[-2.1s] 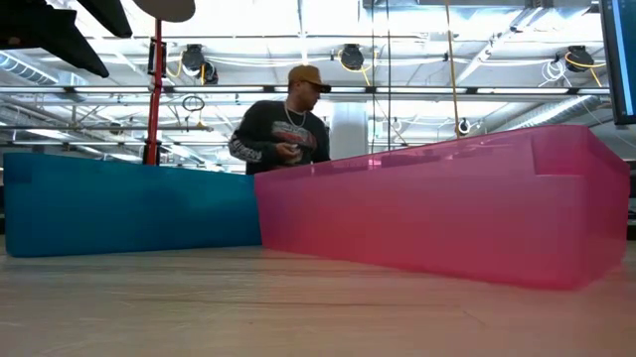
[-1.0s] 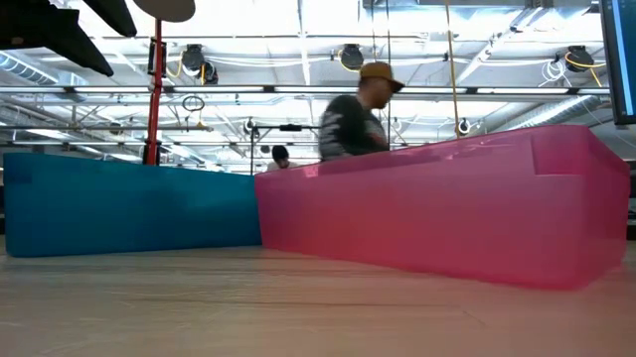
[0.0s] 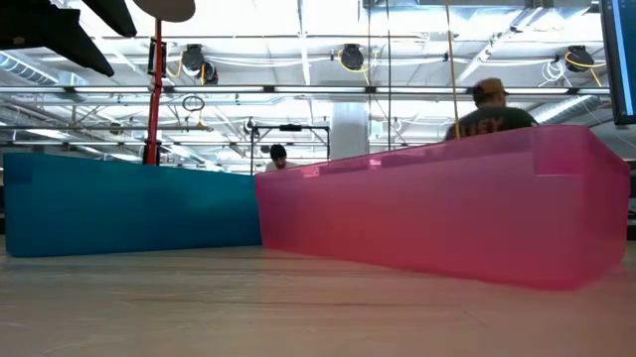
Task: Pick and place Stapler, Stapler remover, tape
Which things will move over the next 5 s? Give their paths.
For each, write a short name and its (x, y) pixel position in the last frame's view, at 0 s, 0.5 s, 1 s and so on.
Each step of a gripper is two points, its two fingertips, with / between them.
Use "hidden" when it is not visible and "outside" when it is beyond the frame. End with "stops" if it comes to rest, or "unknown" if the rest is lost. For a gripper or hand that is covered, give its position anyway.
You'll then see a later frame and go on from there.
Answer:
robot's left gripper: (112, 76)/(133, 41) (112, 76)/(134, 41) (110, 79)/(132, 46) (110, 79)/(131, 47) (110, 79)/(131, 46) (129, 85)/(153, 55) (217, 54)/(237, 18) (268, 11)/outside (295, 6)/outside (300, 8)/outside (301, 8)/outside

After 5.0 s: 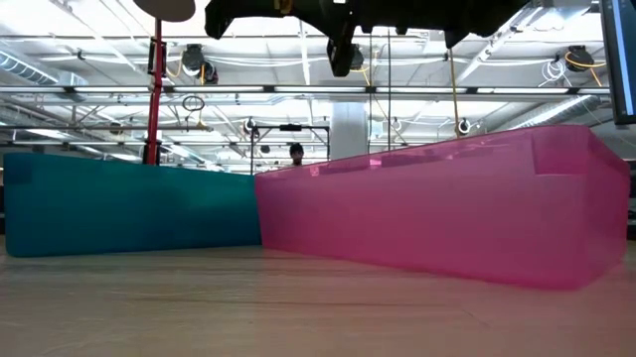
small yellowish-brown staple remover: (283, 4) (282, 0) (282, 1) (282, 3) (282, 2) (281, 1) (272, 15) (180, 67) hidden hidden hidden
robot's left gripper: (301, 8)/outside (297, 15)/outside (293, 23)/outside (297, 25)/outside (301, 14)/outside (301, 10)/outside (298, 17)/(301, 6) (207, 82)/(212, 72) (93, 150)/(102, 145) (81, 202)/(99, 196) (99, 188)/(116, 180)
robot's right gripper: outside outside outside outside outside outside outside/(278, 9) (282, 1)/(281, 30) outside/(281, 25) outside/(281, 23) (312, 20)/(307, 47)

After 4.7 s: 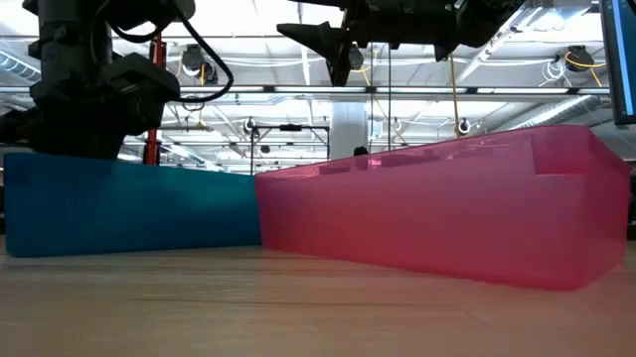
robot's left gripper: (86, 203)/(104, 196) (133, 162)/(148, 152) (206, 87)/(215, 72) (221, 79)/(228, 65) (224, 78)/(231, 65) (224, 78)/(232, 66) (232, 75)/(240, 63) (235, 71)/(242, 59) (235, 71)/(241, 59) (235, 71)/(241, 59) (261, 21)/(265, 2)
robot's right gripper: outside/(281, 23) (365, 79)/(363, 97) (538, 138)/(535, 145) outside outside outside (569, 189)/(574, 191) (534, 196)/(549, 198) (543, 221)/(560, 224) (550, 242)/(561, 243) (449, 137)/(451, 141)

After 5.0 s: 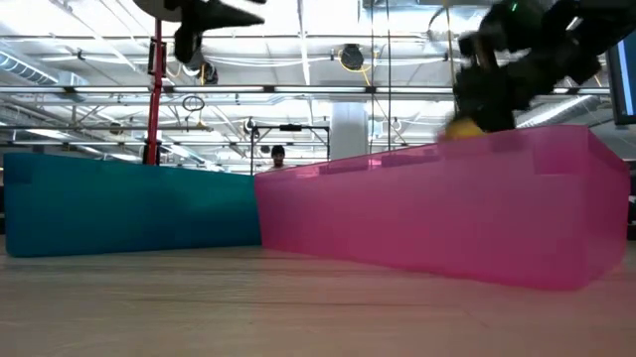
yellow tape roll: (461, 139) (434, 15) (448, 45) (426, 83) hidden hidden hidden hidden hidden hidden hidden
robot's left gripper: (261, 21)/(265, 2) (294, 8)/outside outside outside outside outside outside outside outside outside outside
robot's right gripper: (449, 137)/(451, 141) outside (443, 14)/(442, 20) (407, 89)/(407, 93) (384, 176)/(386, 178) (372, 185)/(375, 189) (350, 177)/(358, 188) (306, 89)/(313, 117) outside outside outside

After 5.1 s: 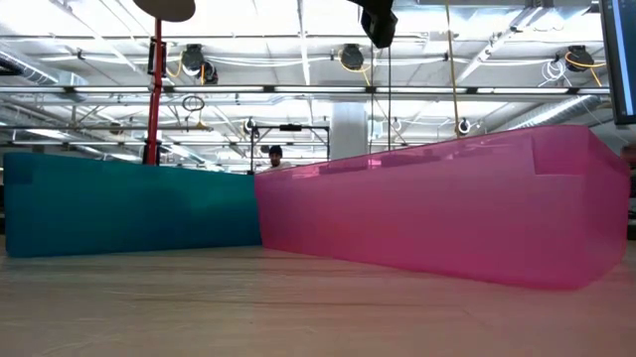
red tape roll: hidden hidden hidden hidden (359, 42) (375, 124) (384, 187) (390, 224) hidden hidden hidden
robot's left gripper: outside outside outside outside (410, 10)/(416, 3) (400, 127)/(406, 123) (416, 171)/(423, 167) (409, 201)/(447, 183) (389, 19)/outside outside outside
robot's right gripper: outside outside outside outside outside outside/(521, 1) stops

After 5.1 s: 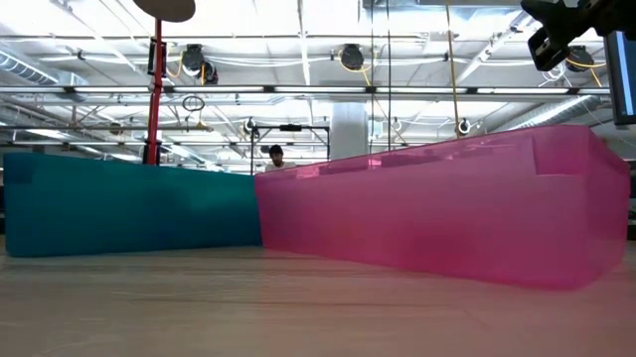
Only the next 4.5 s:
robot's left gripper: outside outside outside (224, 37)/(233, 26) (385, 82)/(389, 78) (384, 154)/(389, 152) (386, 191)/(391, 189) (377, 199)/(385, 196) (376, 200)/(386, 197) (367, 187)/(391, 177)

